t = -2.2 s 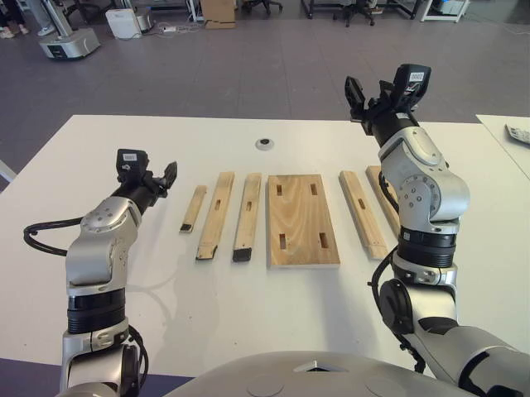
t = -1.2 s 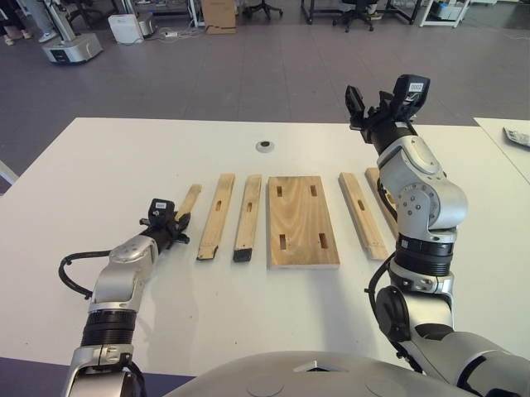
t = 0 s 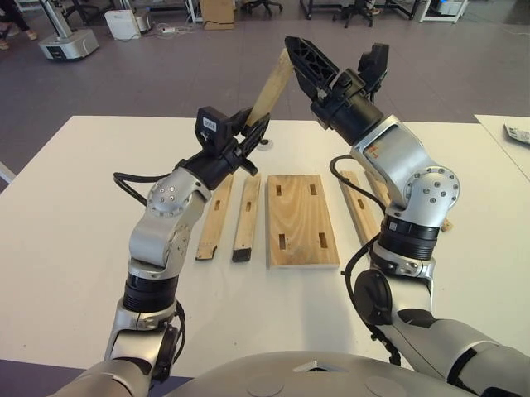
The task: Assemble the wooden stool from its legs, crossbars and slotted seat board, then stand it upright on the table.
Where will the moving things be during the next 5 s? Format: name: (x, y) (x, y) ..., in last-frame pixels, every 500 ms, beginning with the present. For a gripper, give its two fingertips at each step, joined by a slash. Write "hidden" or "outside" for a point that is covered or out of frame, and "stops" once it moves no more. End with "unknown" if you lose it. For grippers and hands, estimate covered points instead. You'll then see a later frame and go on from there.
short wooden crossbar: (270, 91) (284, 93) (289, 97) (341, 135) (372, 172) (369, 183) (368, 188) (368, 189) (368, 189) (369, 188) (365, 124)
slotted wooden leg: (363, 214) (363, 214) (363, 214) (363, 214) (363, 214) (362, 216) (361, 218) (360, 219) (360, 219) (361, 218) (334, 154)
left gripper: (252, 108)/(269, 115) (264, 112)/(281, 119) (243, 110)/(264, 117) (188, 134)/(210, 136) (157, 151)/(178, 148) (153, 148)/(174, 145) (150, 146)/(172, 143) (148, 145)/(170, 141) (148, 149)/(169, 146) (150, 156)/(172, 152) (175, 122)/(192, 121)
right gripper: (286, 38)/(301, 39) (288, 48)/(303, 48) (293, 58)/(308, 58) (346, 107)/(358, 108) (375, 150)/(387, 152) (371, 163)/(384, 165) (369, 169)/(381, 172) (361, 184)/(376, 186) (353, 205)/(373, 205) (352, 221)/(375, 220) (333, 174)/(354, 170)

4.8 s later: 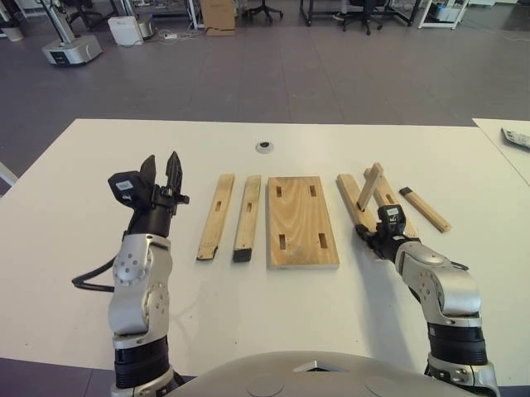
short wooden crossbar: (370, 187) (351, 98) (342, 120) (359, 152) (376, 183) (387, 201) (387, 198) (387, 195) (385, 191) stops
slotted wooden leg: (361, 217) (299, 120) (280, 128) (315, 163) (349, 198) (370, 219) stops
left gripper: (153, 155)/(175, 151) (205, 98)/(217, 100) (228, 97)/(235, 98) (211, 117)/(220, 117) (194, 138)/(204, 135) (186, 152)/(196, 148) (191, 157)/(200, 152) (195, 159)/(204, 153) (197, 158)/(207, 151) (198, 160)/(208, 152) (197, 164)/(208, 156)
right gripper: (357, 226)/(377, 223) (306, 151)/(326, 144) (294, 166)/(312, 155) (319, 189)/(339, 182) (344, 213)/(366, 208) (360, 218)/(384, 215) (363, 195)/(388, 192) (367, 166)/(396, 163) (375, 125)/(410, 123) (381, 107)/(419, 105) (388, 104)/(426, 101)

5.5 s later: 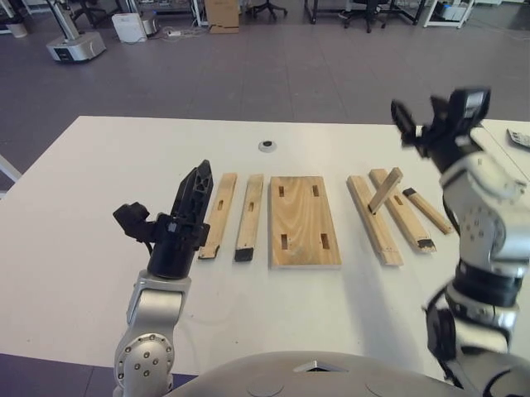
short wooden crossbar: (384, 189) (381, 189) (379, 190) (386, 91) (350, 67) (320, 91) (311, 98) (309, 96) (291, 110) (268, 129) (277, 159)
slotted wooden leg: (372, 219) (370, 219) (369, 219) (349, 122) (290, 107) (260, 136) (252, 144) (252, 138) (239, 138) (224, 139) (236, 156)
left gripper: (197, 168)/(207, 160) (196, 171)/(206, 163) (196, 170)/(206, 163) (195, 135)/(207, 131) (219, 111)/(225, 113) (224, 94)/(230, 96) (230, 92)/(236, 94) (231, 84)/(238, 86) (224, 87)/(233, 91) (214, 94)/(226, 101) (232, 114)/(242, 126)
right gripper: (394, 102)/(433, 97) (371, 212)/(401, 207) (359, 237)/(387, 232) (348, 152)/(372, 148) (312, 155)/(329, 143) (293, 185)/(307, 168) (287, 191)/(300, 174) (284, 187)/(298, 171) (307, 179)/(318, 168) (337, 170)/(344, 165) (344, 158)/(353, 153)

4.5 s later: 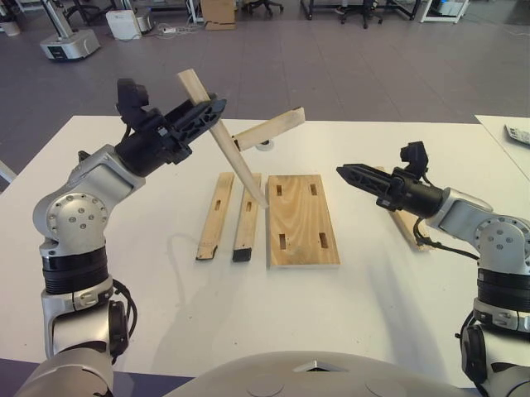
short wooden crossbar: (268, 129) (277, 159) (286, 188) (293, 212) stops
slotted wooden leg: (224, 139) (236, 156) (248, 174) (254, 184) (234, 166) (237, 145) (260, 125) (279, 106) (362, 181) (370, 217) (366, 218)
left gripper: (214, 94)/(226, 101) (232, 114)/(242, 126) (250, 134)/(257, 151) (257, 146)/(264, 164) (226, 122)/(234, 131) (220, 96)/(227, 98) (225, 78)/(232, 77) (202, 71)/(211, 71) (137, 133)/(154, 118) (123, 147)/(146, 121) (141, 148)/(170, 126)
right gripper: (337, 170)/(344, 165) (344, 158)/(353, 153) (352, 147)/(362, 142) (346, 152)/(357, 143) (306, 194)/(314, 174) (294, 176)/(296, 162) (286, 148)/(288, 139) (291, 133)/(305, 124) (354, 191)/(376, 188) (354, 212)/(376, 209) (316, 179)/(337, 169)

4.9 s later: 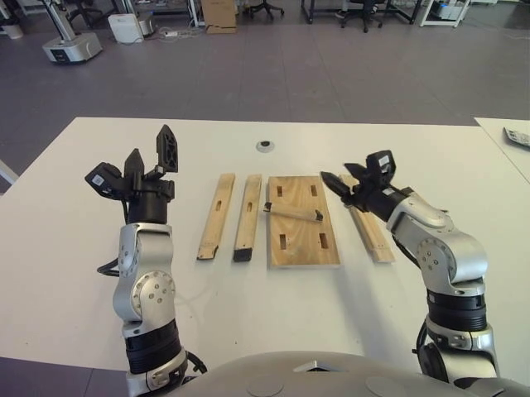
short wooden crossbar: (293, 212) (293, 212) (289, 183) (284, 155) (279, 116) (270, 117) (266, 134) (263, 139) (228, 127) (213, 126) (224, 53)
left gripper: (137, 149)/(166, 125) (159, 144)/(187, 128) (176, 139)/(202, 125) (194, 134)/(218, 122) (240, 93)/(250, 89) (242, 94)/(252, 96) (239, 89)/(247, 88) (235, 87)/(241, 85) (196, 92)/(204, 88) (181, 103)/(182, 108) (181, 45)/(190, 59)
right gripper: (320, 172)/(344, 164) (298, 208)/(305, 190) (296, 189)/(303, 174) (294, 169)/(301, 157) (288, 136)/(298, 129) (289, 142)/(295, 135) (285, 156)/(290, 148) (282, 160)/(287, 151) (296, 93)/(307, 85) (297, 85)/(311, 79) (341, 0)/(352, 0)

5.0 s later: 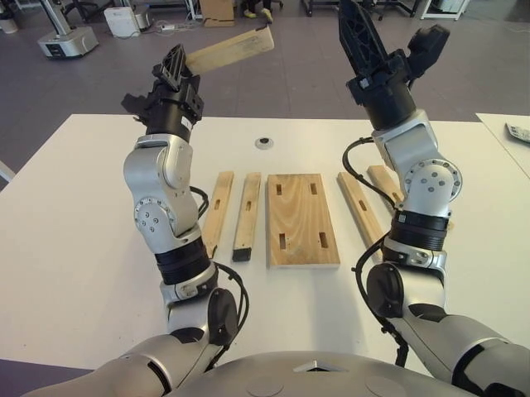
short wooden crossbar: (224, 53) (267, 41) (278, 40) (271, 46) (256, 56) (242, 65) (245, 61) (255, 57) (269, 62) (284, 83) (346, 143)
left gripper: (181, 45)/(190, 59) (221, 38)/(235, 66) (231, 35)/(246, 66) (226, 37)/(240, 66) (215, 42)/(228, 67) (205, 46)/(215, 67) (203, 46)/(210, 60) (181, 27)/(197, 33) (200, 32)/(221, 38) (211, 41)/(230, 49) (168, 102)/(189, 98)
right gripper: (341, 0)/(352, 0) (300, 28)/(314, 30) (299, 12)/(314, 17) (293, 17)/(310, 20) (276, 43)/(297, 40) (260, 69)/(284, 60) (264, 59)/(288, 55) (273, 48)/(297, 49) (278, 46)/(299, 47) (285, 62)/(302, 61) (347, 127)/(360, 126)

